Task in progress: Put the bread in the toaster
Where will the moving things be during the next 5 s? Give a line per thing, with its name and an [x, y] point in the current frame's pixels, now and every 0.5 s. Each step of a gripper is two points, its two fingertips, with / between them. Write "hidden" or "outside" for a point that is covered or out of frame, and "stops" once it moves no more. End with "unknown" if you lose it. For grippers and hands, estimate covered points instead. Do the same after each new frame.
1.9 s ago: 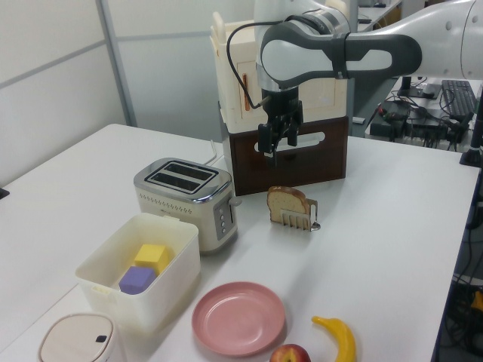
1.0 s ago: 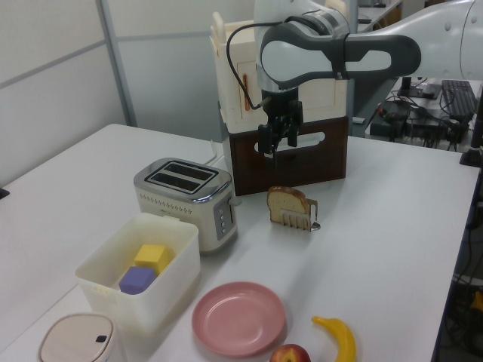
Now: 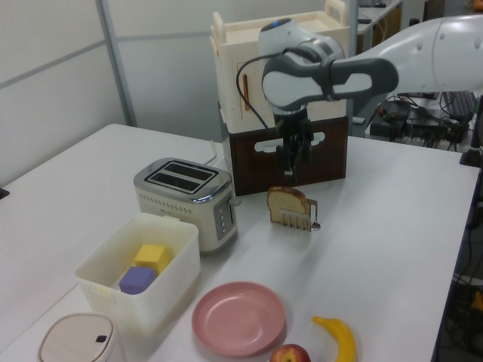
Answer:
slice of bread: [289, 207] [289, 207] [289, 207] [289, 207] [289, 205] [284, 192] [273, 170] [251, 148] [212, 130] [190, 132] [185, 143]
gripper: [307, 162]/[293, 181] [302, 174]/[289, 193] [298, 181]/[288, 196] [296, 187]/[292, 194] [295, 188]/[293, 192] [290, 178]/[289, 181] [285, 154]/[283, 157] [262, 130]/[259, 133] [224, 113]/[220, 114] [202, 123]/[198, 124] [195, 135]/[191, 136]

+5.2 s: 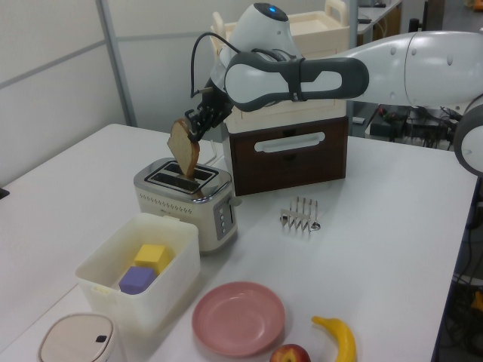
slice of bread: [184, 148] [186, 156] [189, 159] [191, 159] [191, 162] [189, 167] [190, 166] stops
gripper: [196, 138]/[192, 139] [199, 150]/[195, 151] [200, 159]/[196, 161] [202, 160]/[198, 162] [203, 160]/[199, 162] [212, 154]/[193, 160] [215, 150]/[193, 157] [219, 152]/[193, 161] [214, 156]/[194, 163] [205, 158]/[200, 160] [203, 157]/[201, 158]

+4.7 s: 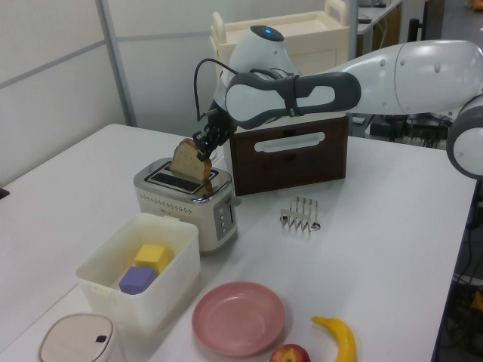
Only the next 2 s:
slice of bread: [191, 164] [189, 162] [185, 171] [183, 176] [183, 176]
gripper: [204, 157]/[201, 158] [203, 157]/[200, 158] [200, 146]/[191, 149] [208, 140]/[183, 149] [222, 134]/[197, 143]

